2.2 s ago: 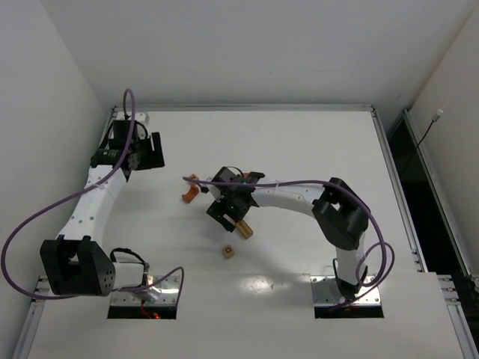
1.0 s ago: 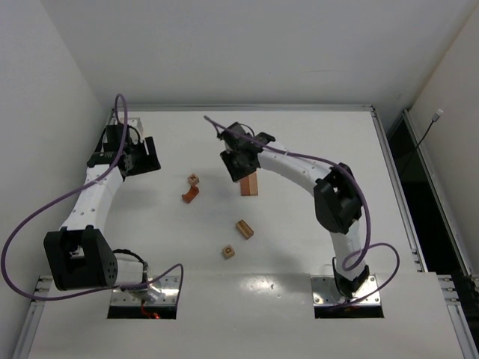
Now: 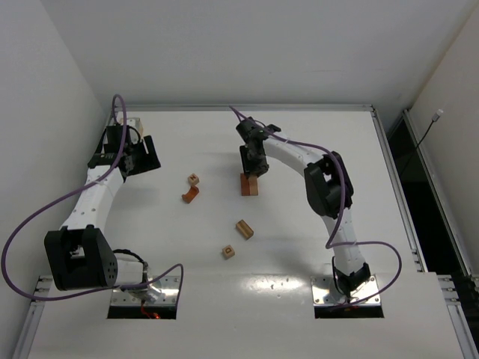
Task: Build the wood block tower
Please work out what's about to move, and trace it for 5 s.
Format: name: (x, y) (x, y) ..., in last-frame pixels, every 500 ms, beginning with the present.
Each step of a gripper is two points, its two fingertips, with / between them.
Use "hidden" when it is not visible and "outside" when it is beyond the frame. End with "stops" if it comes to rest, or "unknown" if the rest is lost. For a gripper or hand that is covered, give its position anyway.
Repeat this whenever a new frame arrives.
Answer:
wooden letter cube: (228, 252) (228, 252) (228, 252) (228, 252) (228, 252) (228, 252) (228, 252) hidden hidden hidden (243, 196)
robot's left gripper: (144, 169)/(159, 164) (144, 170)/(159, 166) (144, 170)/(159, 166) (143, 172)/(158, 168) (131, 173)/(156, 167) stops
robot's right gripper: (248, 177)/(254, 177) (247, 179)/(252, 178) (239, 180)/(258, 178) (232, 178)/(254, 170) (249, 245)/(251, 223) (243, 255)/(234, 238) (238, 259)/(228, 244) (234, 262)/(224, 247) (230, 258)/(225, 250) (225, 239)/(224, 233) (244, 198)/(249, 196)

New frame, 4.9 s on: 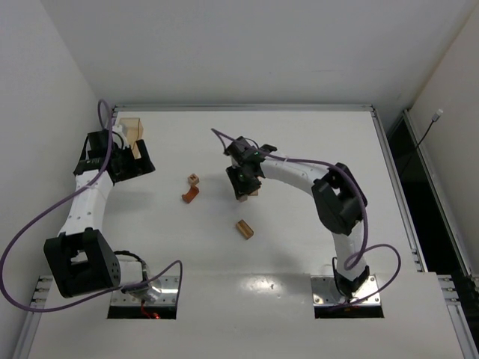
wooden letter cube: (242, 197) (247, 193) (249, 189) (249, 188) (249, 189) (249, 189) (249, 189) (249, 189) (250, 189) (250, 189) hidden
robot's right gripper: (237, 198)/(242, 196) (247, 193)/(253, 192) (246, 188)/(252, 188) (246, 185)/(251, 185) (247, 187)/(253, 186) (246, 188)/(252, 187) (246, 187)/(251, 187) (246, 187)/(251, 186) (246, 186)/(252, 186) (246, 186)/(252, 186) (243, 193)/(259, 191)

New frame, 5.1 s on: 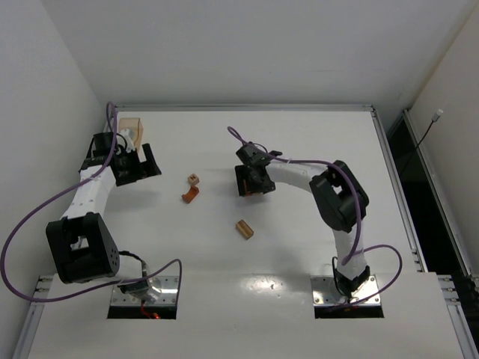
striped oblong wooden block: (245, 229) (245, 229) (245, 229) (245, 229) (246, 228) (248, 205) (251, 178) stops
robot's left gripper: (139, 180)/(161, 173) (143, 175)/(165, 171) (168, 175)/(190, 179) (145, 171)/(170, 171) (145, 172)/(169, 171) (143, 173)/(168, 171) (136, 173)/(162, 167) stops
robot's right gripper: (244, 195)/(261, 192) (236, 175)/(252, 169) (246, 189)/(255, 178) (244, 235)/(251, 224) (242, 230)/(245, 226) (243, 203)/(247, 200) (247, 172)/(252, 170) (249, 174)/(254, 173) (248, 177)/(253, 176) stops

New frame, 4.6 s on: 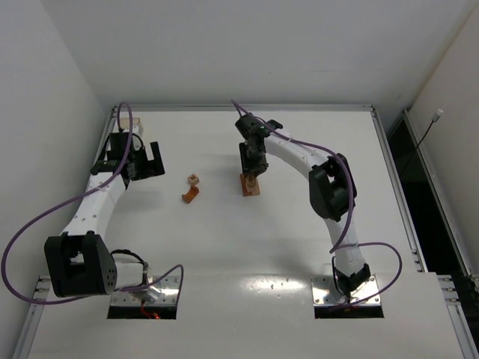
robot's left gripper: (138, 175)/(163, 170) (138, 175)/(163, 170) (138, 175)/(163, 170) (139, 175)/(164, 171) (171, 181)/(193, 189) (177, 191)/(197, 201) (180, 194)/(198, 201) (178, 192)/(193, 199) (179, 194)/(192, 200) (182, 196)/(193, 201) (184, 198)/(193, 202)
robot's right gripper: (247, 176)/(252, 176) (246, 176)/(251, 176) (247, 176)/(252, 175) (239, 177)/(259, 175) (243, 163)/(263, 152) (263, 164)/(284, 149) (264, 163)/(284, 149) (266, 163)/(286, 149) (267, 163)/(288, 150) stops

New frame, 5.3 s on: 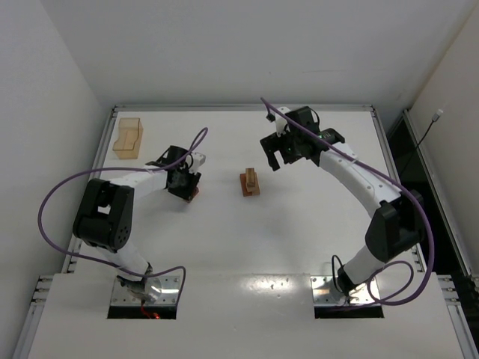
reddish-brown arch block: (191, 194) (197, 191) (205, 195) (213, 199) (216, 202) (221, 207) (222, 209) (220, 209) (222, 209) hidden (266, 164)
robot's left gripper: (187, 196)/(192, 198) (193, 193)/(197, 195) (204, 196)/(205, 196) (209, 203)/(210, 202) (211, 203)/(212, 202) (217, 209)/(218, 209) (219, 212)/(219, 211) (218, 212)/(219, 211) (210, 214)/(213, 210) (180, 192)/(198, 195) (156, 182)/(181, 181)
robot's right gripper: (270, 163)/(290, 151) (271, 164)/(290, 153) (277, 167)/(295, 149) (266, 201)/(270, 180) (247, 216)/(247, 206) (233, 211)/(233, 204) (229, 210)/(228, 203) (226, 206)/(225, 204) (224, 211)/(224, 208) (226, 163)/(229, 157) (265, 168)/(270, 165)

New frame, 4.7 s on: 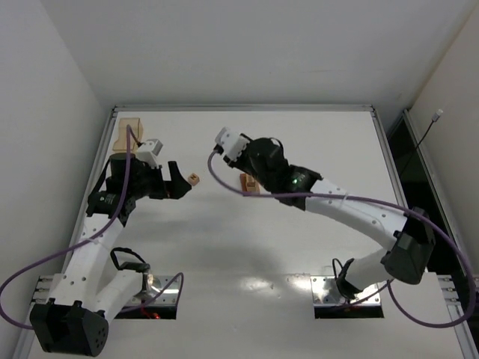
reddish-brown arch block: hidden (266, 164) (263, 164) (257, 163) (254, 166) (252, 170) stops
robot's left gripper: (169, 185)/(191, 187) (155, 181)/(180, 181) stops
robot's right gripper: (238, 152)/(242, 146) (265, 170)/(270, 169) (258, 158)/(263, 159) (253, 166)/(259, 166) (247, 171)/(253, 171) (249, 175)/(255, 175) stops

